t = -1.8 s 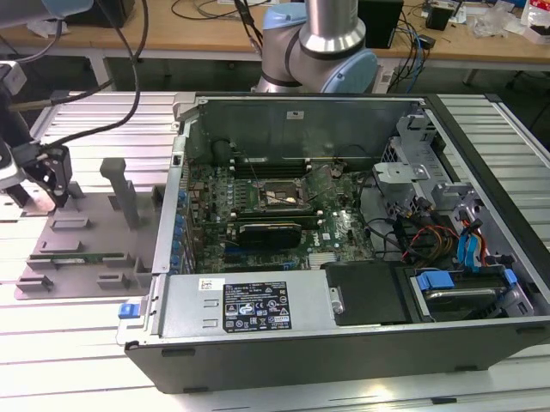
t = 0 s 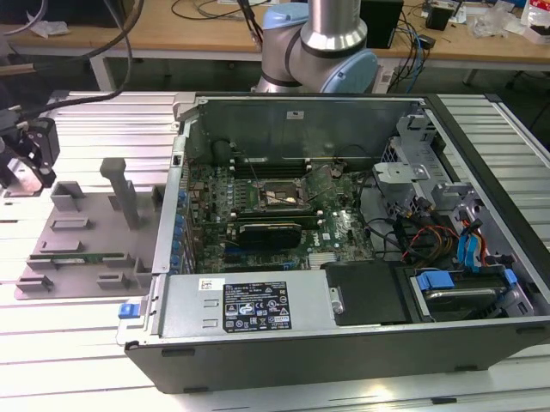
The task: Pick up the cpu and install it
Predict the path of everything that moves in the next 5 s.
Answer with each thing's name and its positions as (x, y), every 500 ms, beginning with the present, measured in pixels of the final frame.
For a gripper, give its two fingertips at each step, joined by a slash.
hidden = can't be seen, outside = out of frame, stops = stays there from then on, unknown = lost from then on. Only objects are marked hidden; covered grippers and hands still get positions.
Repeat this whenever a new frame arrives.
square silver CPU chip: (25, 183) (21, 179) (15, 171) (10, 164) (4, 157) (3, 150) (2, 143) (0, 136) (2, 133) (5, 131) (7, 129)
gripper: (55, 191)/(22, 192) (52, 187)/(19, 188) (49, 181)/(14, 182) (42, 171)/(6, 172) (38, 165)/(2, 166) (34, 159)/outside (30, 152)/outside (25, 145)/outside (20, 138)/outside (23, 138)/outside (31, 138)/outside

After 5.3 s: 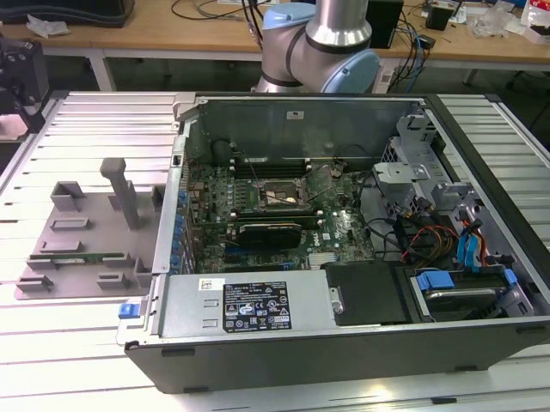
square silver CPU chip: (9, 128) (17, 128) (26, 128) (48, 128) (69, 128) (91, 128) (106, 128) (121, 128) (138, 127) (156, 127) (176, 127)
gripper: (39, 138)/outside (49, 137)/(10, 138) (61, 137)/(23, 138) (79, 137)/(40, 138) (98, 136)/(60, 137) (114, 136)/(77, 137) (134, 136)/(96, 136) (147, 135)/(109, 136) (160, 135)/(123, 136) (178, 135)/(141, 136) (195, 134)/(158, 135)

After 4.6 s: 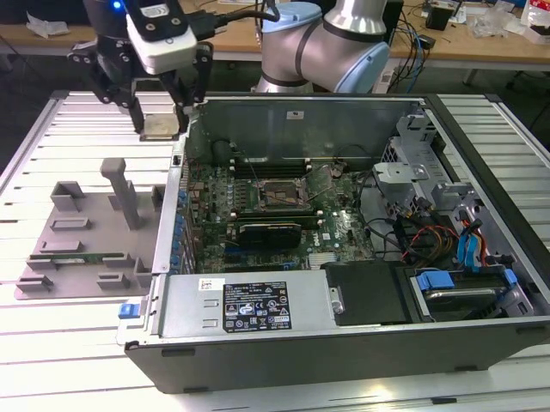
square silver CPU chip: (160, 127) (180, 127) (197, 127) (210, 130) (228, 136) (248, 141) (263, 145) (272, 145) (276, 145) (278, 147) (279, 151)
gripper: (180, 135)/(143, 136) (198, 134)/(161, 135) (216, 134)/(180, 135) (228, 136)/(192, 137) (243, 141)/(208, 142) (262, 146)/(228, 147) (283, 151)/(250, 151) (290, 151)/(258, 152) (292, 150)/(261, 150) (292, 150)/(262, 151) (293, 152)/(265, 153)

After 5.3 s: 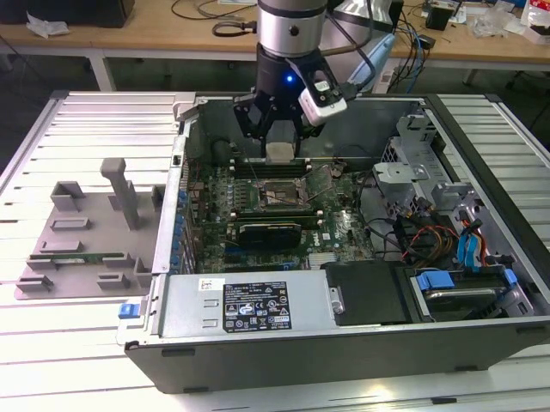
square silver CPU chip: (280, 153) (282, 158) (284, 163) (284, 165) stops
gripper: (294, 156)/(266, 157) (293, 161)/(266, 162) (297, 165)/(271, 166) (297, 169)/(271, 170) (297, 169)/(271, 170) (297, 169)/(271, 170) (297, 170)/(271, 170) (297, 170)/(271, 170) (298, 172)/(272, 169) stops

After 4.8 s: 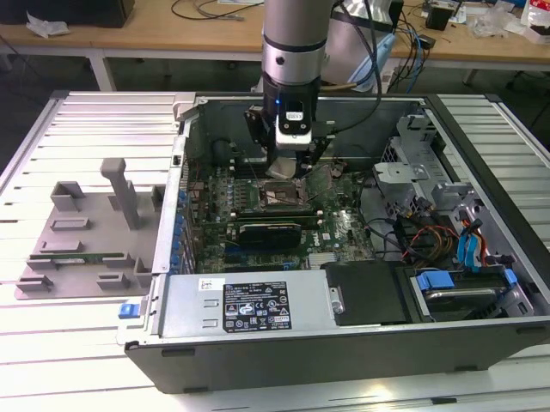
gripper: (298, 176)/(274, 167) (297, 178)/(276, 167) (296, 180)/(277, 166) (295, 181)/(279, 166) (294, 183)/(281, 166) (291, 184)/(283, 166) (289, 186)/(285, 167) stops

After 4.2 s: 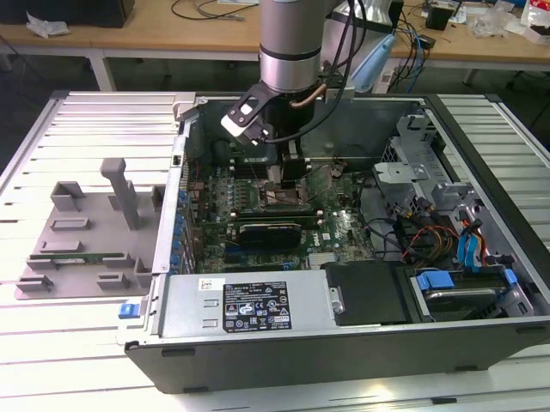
square silver CPU chip: (280, 175) (280, 176) (280, 177) (280, 178) (280, 179) (280, 181) (280, 182) (280, 185) (279, 188) stops
gripper: (288, 188)/(284, 170) (288, 188)/(284, 170) (288, 188)/(284, 170) (288, 189)/(284, 170) (287, 191)/(283, 173) (287, 194)/(283, 176) (287, 195)/(283, 177) (286, 197)/(283, 179) (286, 200)/(282, 182) stops

